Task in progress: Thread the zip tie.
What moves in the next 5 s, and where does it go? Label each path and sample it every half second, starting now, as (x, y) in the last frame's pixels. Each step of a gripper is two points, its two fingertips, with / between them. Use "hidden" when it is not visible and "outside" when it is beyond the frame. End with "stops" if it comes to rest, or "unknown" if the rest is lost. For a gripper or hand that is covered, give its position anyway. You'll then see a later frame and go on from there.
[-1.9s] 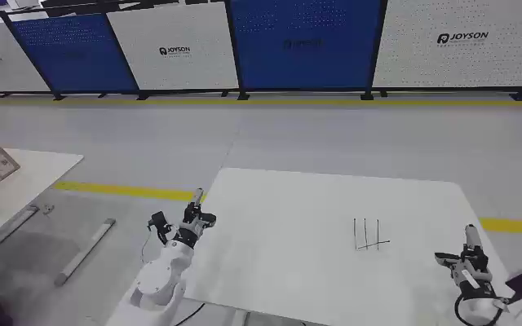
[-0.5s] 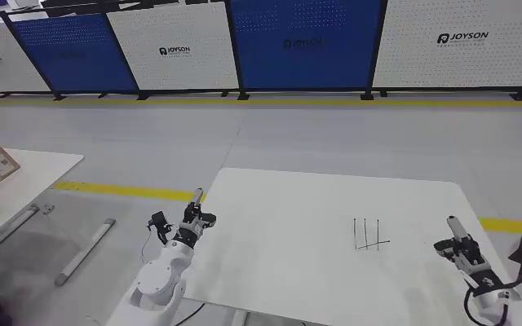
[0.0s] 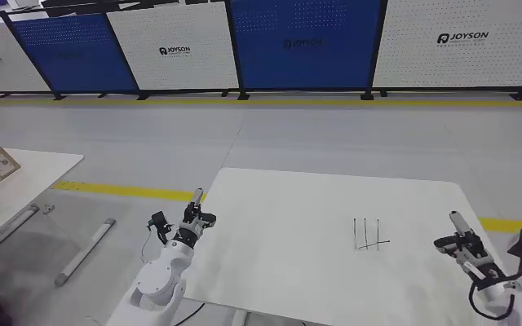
robot's right gripper: (453, 213)/(440, 238) (411, 213)/(413, 242) (409, 214)/(413, 243) (387, 214)/(406, 246) (388, 212)/(406, 244) (377, 219)/(402, 249) (377, 220)/(400, 251) (380, 230)/(393, 247) (382, 234)/(390, 245) (385, 239)/(386, 239) (389, 233)/(389, 233)

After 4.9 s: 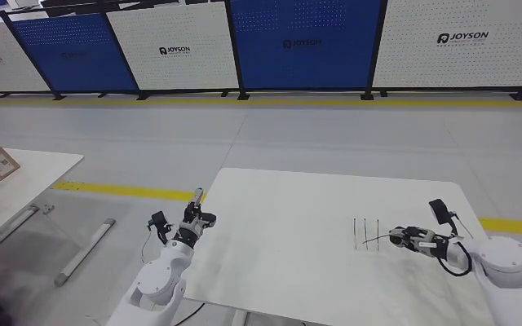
black zip tie: (378, 238) (378, 239) (378, 241) (374, 242) (362, 232) (357, 226) (354, 218) (342, 215) (330, 217) (326, 218) (319, 222)
robot's left gripper: (209, 215)/(200, 187) (209, 215)/(200, 187) (209, 215)/(200, 187) (209, 215)/(200, 187) (209, 215)/(200, 187) (209, 215)/(200, 187) (209, 215)/(200, 187) (209, 215)/(200, 187) (209, 215)/(200, 187) (228, 222)/(225, 196) (238, 232)/(240, 206)
robot's right gripper: (389, 232)/(389, 232) (389, 233)/(389, 233) (393, 231)/(393, 231) (391, 235)/(391, 235) (372, 223)/(372, 223) (371, 224)/(371, 224) (367, 213)/(367, 214) (362, 214)/(362, 214) (338, 216)/(338, 216) stops

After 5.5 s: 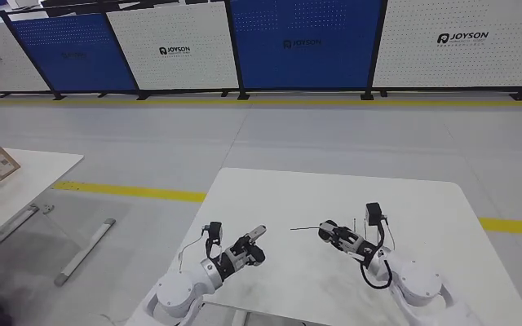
black zip tie: (308, 228) (301, 230) (291, 233) stops
robot's left gripper: (260, 251)/(264, 225) (269, 255)/(272, 230) (283, 255)/(286, 230) (286, 247)/(287, 220) (287, 240)/(286, 214) (289, 241)/(289, 216) (292, 231)/(292, 224) (293, 229)/(293, 228) (291, 231)/(292, 226) (291, 228)/(291, 227) (288, 240)/(291, 221)
robot's right gripper: (319, 224)/(319, 224) (317, 224)/(317, 225) (301, 229)/(302, 229) stops

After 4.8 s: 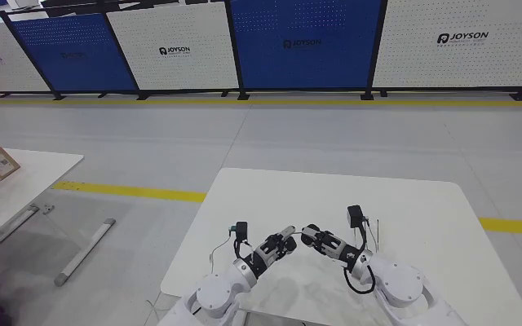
black zip tie: (289, 234) (289, 234) (289, 234) (289, 233) (288, 232) (286, 231) (282, 234) (279, 230) (269, 229) (266, 219) (268, 214)
robot's left gripper: (292, 236)/(294, 226) (285, 243)/(288, 219) (286, 240)/(289, 220) (292, 232)/(293, 227) (293, 230)/(293, 230) (291, 228)/(291, 228) (286, 234)/(286, 233) (288, 228)/(288, 228) (272, 226)/(272, 226) (257, 202)/(257, 202) (279, 213)/(279, 212)
robot's right gripper: (301, 229)/(302, 229) (301, 229)/(302, 229) (301, 229)/(302, 229) (301, 229)/(302, 229) (301, 229)/(302, 229) (310, 221)/(313, 235) (333, 219)/(332, 240) stops

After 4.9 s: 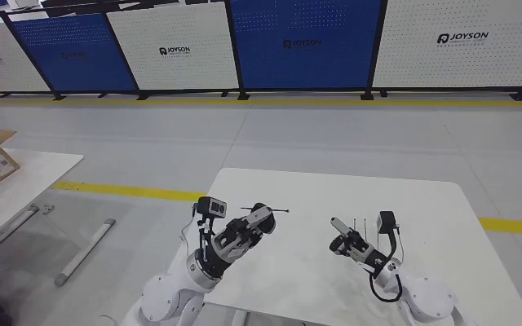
black zip tie: (265, 209) (279, 230) (278, 236) (278, 235) (278, 235) (278, 235) (258, 204) (273, 228) (276, 227) (285, 231) (293, 234)
robot's left gripper: (270, 207)/(270, 207) (285, 229)/(285, 228) (284, 235)/(284, 235) (283, 240)/(284, 240) (286, 227)/(286, 227) (284, 234)/(284, 234) (263, 202)/(263, 202) (279, 227)/(279, 227) (282, 227)/(282, 227) (294, 247)/(294, 246) (301, 238)/(301, 238)

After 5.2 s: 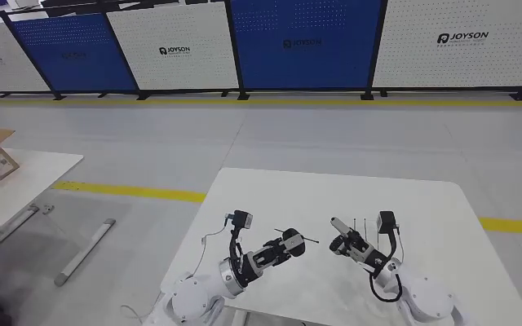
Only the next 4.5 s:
robot's right gripper: (333, 219)/(332, 240) (333, 219)/(332, 240) (333, 219)/(332, 240) (333, 219)/(332, 240) (333, 219)/(332, 240) (350, 216)/(365, 234) (347, 220)/(363, 238) (355, 222)/(385, 227) (352, 228)/(384, 226) (352, 227)/(385, 223)

